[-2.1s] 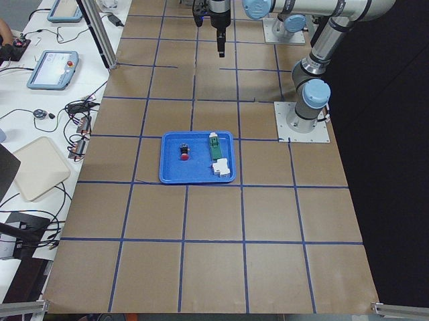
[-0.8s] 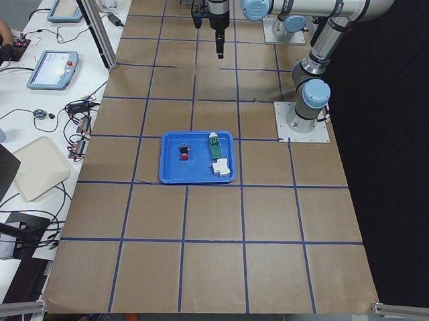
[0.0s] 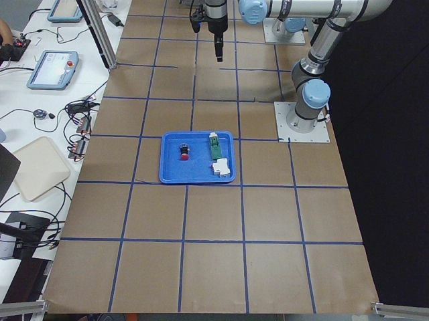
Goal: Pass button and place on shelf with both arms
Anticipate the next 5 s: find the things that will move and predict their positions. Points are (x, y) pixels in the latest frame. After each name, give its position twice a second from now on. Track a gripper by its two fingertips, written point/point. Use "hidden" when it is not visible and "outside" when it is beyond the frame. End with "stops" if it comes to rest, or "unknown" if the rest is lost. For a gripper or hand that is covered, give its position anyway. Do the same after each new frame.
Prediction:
robot's left gripper: (220, 64)/(220, 50) (216, 90)/(209, 76) (212, 125)/(194, 115) (201, 138)/(181, 134) (193, 147)/(173, 146) (191, 150)/(171, 152) (192, 153)/(173, 155) (192, 154)/(174, 155) (188, 155)/(180, 156) (186, 147)/(178, 147) (181, 108)/(173, 108)

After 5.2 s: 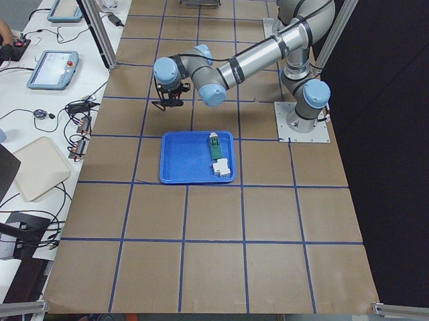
robot's left gripper: (181, 92)/(172, 93) (189, 52)/(182, 52) (199, 30)/(191, 30) (203, 19)/(196, 20) (204, 13)/(197, 14) (207, 11)/(199, 11) (207, 9)/(200, 10) stops
robot's right gripper: outside outside outside outside outside outside outside/(197, 2) (215, 1)/(198, 4) (215, 2)/(200, 5) (211, 4)/(203, 6) (211, 4)/(203, 6)

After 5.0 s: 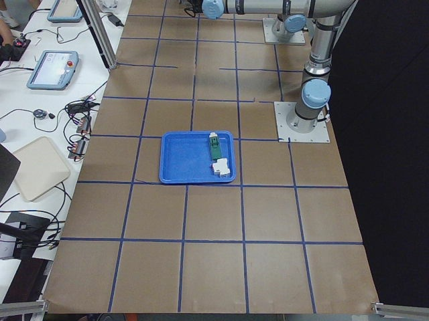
robot's left gripper: (207, 7)/(199, 7) (209, 4)/(191, 4) (206, 12)/(189, 12) (203, 35)/(186, 31) (205, 63)/(191, 53) (213, 69)/(202, 57) (218, 72)/(211, 60) (218, 67)/(216, 53) (221, 65)/(220, 50) (224, 64)/(225, 50) (226, 63)/(225, 50)
robot's right gripper: (211, 4)/(203, 6) (210, 4)/(203, 5) outside outside outside outside outside outside outside outside outside

